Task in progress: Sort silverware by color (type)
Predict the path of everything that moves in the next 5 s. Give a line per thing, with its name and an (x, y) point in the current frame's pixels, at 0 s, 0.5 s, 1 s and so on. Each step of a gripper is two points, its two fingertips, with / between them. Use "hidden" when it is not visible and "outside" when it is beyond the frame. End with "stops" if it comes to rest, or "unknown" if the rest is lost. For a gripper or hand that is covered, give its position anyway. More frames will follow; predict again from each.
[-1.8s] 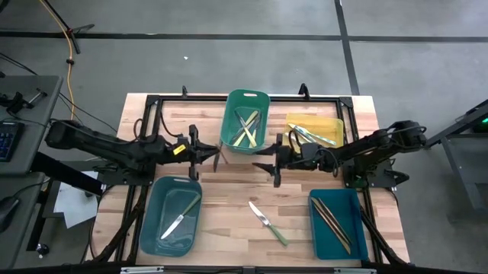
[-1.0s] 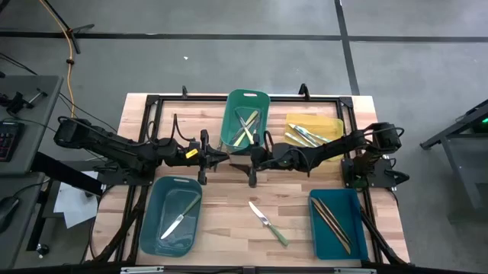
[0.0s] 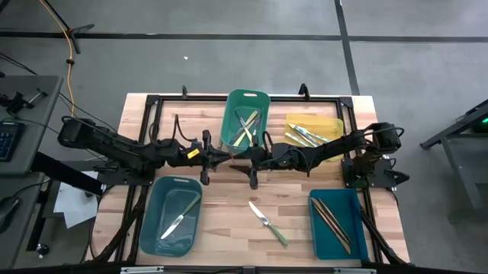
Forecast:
brown wooden chopstick: (232, 158) (231, 158) (237, 158) (255, 154) (268, 151) (274, 160) (296, 186) (324, 219) (335, 230) (334, 227) (332, 225)
robot's left gripper: (232, 156)/(232, 157) (232, 156)/(232, 158) (231, 154)/(230, 161) (213, 146)/(213, 154) stops
robot's right gripper: (230, 166)/(230, 158) (230, 163)/(230, 162) (235, 163)/(235, 162) (257, 153)/(257, 153) (265, 150)/(266, 149) (264, 153)/(265, 153) (308, 190)/(308, 189) (332, 221)/(333, 220) (331, 221)/(331, 221) (330, 220)/(333, 219) (320, 223)/(323, 221)

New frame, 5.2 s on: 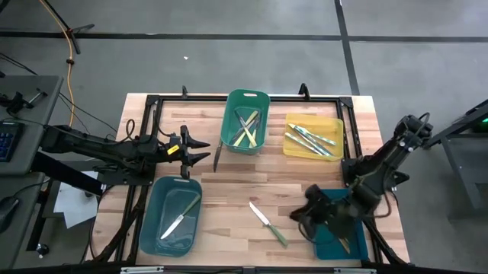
robot's right gripper: (293, 216)/(294, 213) (265, 228)/(266, 225) (272, 223)/(274, 219) (266, 229)/(269, 224) (267, 227)/(272, 220) (267, 228)/(272, 221) (268, 229)/(272, 223) (269, 226)/(270, 225) stops

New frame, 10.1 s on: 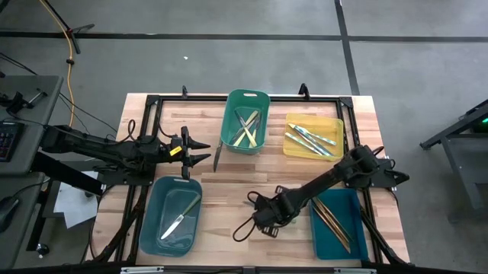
green-handled knife: (270, 212) (279, 198) (275, 188) (256, 175) (241, 150) (232, 139) (227, 145) (222, 152) stops
robot's left gripper: (211, 147)/(211, 154) (211, 147)/(211, 155) (211, 147)/(211, 155) (203, 160)/(200, 168) (201, 138)/(202, 146) (203, 139)/(204, 147) (217, 151)/(217, 159) (219, 161)/(218, 169) (226, 162)/(224, 169) (234, 163)/(232, 171) (232, 164)/(232, 167)
robot's right gripper: (271, 215)/(272, 213) (280, 200)/(280, 198) (281, 193)/(282, 191) (253, 176)/(254, 174) (242, 155)/(243, 153) (236, 139)/(236, 137) (225, 155)/(225, 153) (224, 161)/(224, 160) stops

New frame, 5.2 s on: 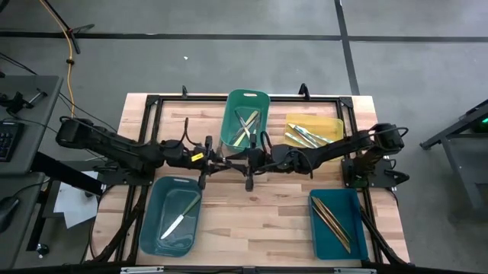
green-handled knife: (222, 156) (204, 147) (193, 142) (194, 142) (195, 143) (196, 143) (193, 161) (187, 182) (183, 197) (178, 210) (170, 216)
robot's left gripper: (232, 164)/(231, 167) (214, 151)/(214, 154) (204, 148)/(204, 151) (207, 149)/(207, 152) (208, 149)/(208, 152) (208, 149)/(208, 152) (193, 169)/(193, 171) (172, 212)/(174, 214) (163, 221)/(165, 223) (166, 219)/(167, 221) (167, 217)/(170, 221)
robot's right gripper: (225, 163)/(225, 159) (235, 158)/(237, 151) (263, 142)/(266, 137) (278, 149)/(279, 143) (275, 151)/(276, 144) (274, 151)/(276, 144) (276, 144)/(278, 138) stops

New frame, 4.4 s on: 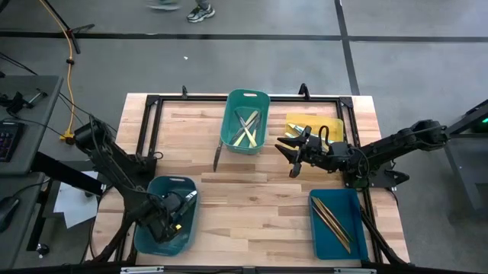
green-handled knife: (179, 209) (171, 215) stops
green-handled knife: (220, 149) (220, 149) (220, 149) (220, 149) (220, 149) (220, 149) (220, 149) (220, 149) (220, 149) (214, 148) (204, 147)
robot's left gripper: (166, 219)/(167, 221) (167, 217)/(170, 221) (169, 217)/(171, 221) (186, 201)/(187, 205) (203, 156)/(203, 158) (214, 156)/(214, 156) (221, 156)/(221, 156) (218, 157)/(218, 157) (220, 159)/(220, 159) (213, 160)/(213, 160) (204, 157)/(204, 157)

